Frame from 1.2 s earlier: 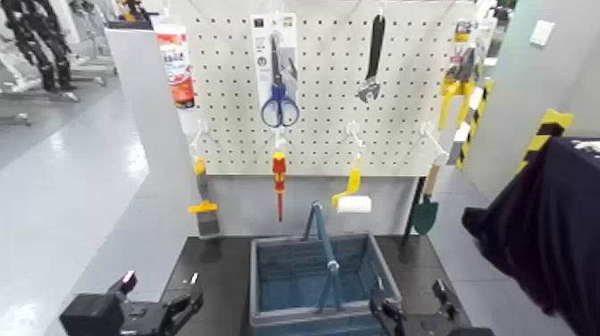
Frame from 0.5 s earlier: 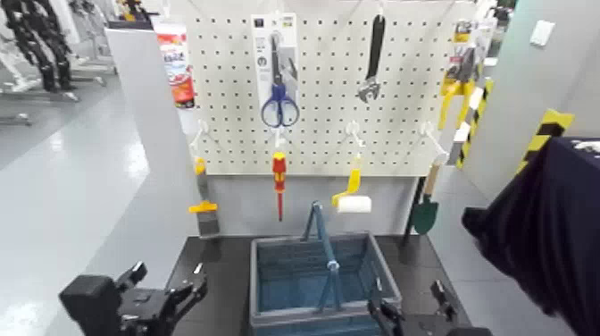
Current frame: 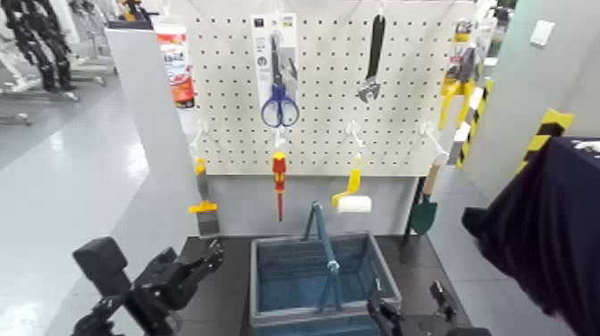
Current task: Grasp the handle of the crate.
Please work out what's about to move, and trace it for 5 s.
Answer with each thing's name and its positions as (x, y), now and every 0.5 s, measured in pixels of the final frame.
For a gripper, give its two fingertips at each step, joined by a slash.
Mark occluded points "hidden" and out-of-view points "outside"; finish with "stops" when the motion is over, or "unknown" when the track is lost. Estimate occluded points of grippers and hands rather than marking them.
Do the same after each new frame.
robot's left gripper: (176, 253)/(220, 245) (217, 241)/(245, 225) (247, 243)/(265, 218) (275, 244)/(288, 217) (299, 242)/(307, 211) (314, 244)/(321, 210) (325, 240)/(330, 213) (334, 232)/(335, 225) (334, 234)/(334, 233) (335, 239)/(335, 238) (336, 244)/(336, 243)
robot's right gripper: (375, 287)/(434, 287) (375, 288)/(433, 288) (374, 287)/(433, 288) (373, 285)/(431, 286) (372, 282)/(430, 283) (369, 280)/(428, 280) (367, 278)/(425, 278) (367, 278)/(424, 279) (367, 279)/(425, 280) (370, 281)/(428, 281) (373, 283)/(431, 284)

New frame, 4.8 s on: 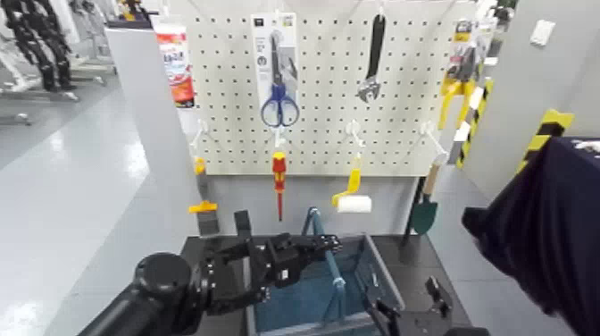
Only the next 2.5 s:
blue-grey crate with handle: (322, 286) (324, 294) (326, 301) (324, 308) (317, 311) (311, 314)
robot's left gripper: (336, 242)/(336, 241) (337, 248)/(337, 247) (339, 262)/(339, 261) (340, 275)/(340, 274) (332, 281)/(332, 280) (334, 281)/(334, 280)

